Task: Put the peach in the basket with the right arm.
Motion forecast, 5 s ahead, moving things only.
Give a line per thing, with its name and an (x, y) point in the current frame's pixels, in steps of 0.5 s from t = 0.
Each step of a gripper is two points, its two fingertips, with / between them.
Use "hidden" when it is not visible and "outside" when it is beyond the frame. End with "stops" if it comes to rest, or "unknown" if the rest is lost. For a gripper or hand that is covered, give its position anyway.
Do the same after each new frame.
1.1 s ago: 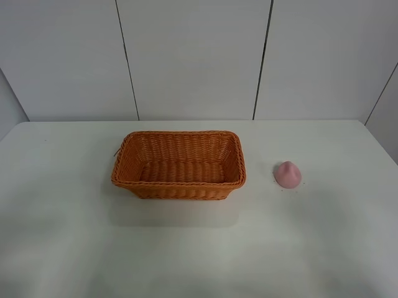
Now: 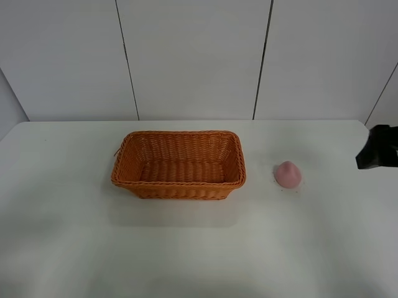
pink peach: (288, 174) (288, 174) (288, 174) (288, 174) (291, 174) (304, 143) (301, 110) (231, 110) (186, 147) (178, 159) (176, 165)
black robot gripper: (359, 168)/(368, 167) (319, 165)/(341, 163) (278, 163)/(315, 160) (271, 175)/(305, 173) (285, 173)/(293, 173) (298, 144)/(302, 142) (296, 111)/(300, 109) (226, 111)/(230, 109) (182, 148)/(185, 146) (175, 143)/(190, 138) (173, 129)/(202, 120)

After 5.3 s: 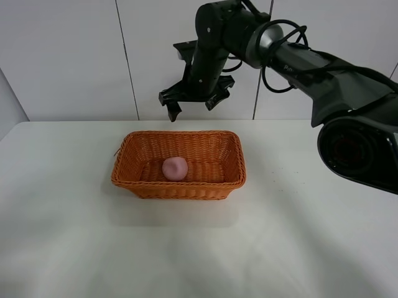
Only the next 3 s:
black robot gripper: (172, 122)/(209, 110) (256, 100)/(292, 97) (284, 97)/(321, 97) (307, 99)/(350, 99) (355, 150)/(362, 149) outside outside

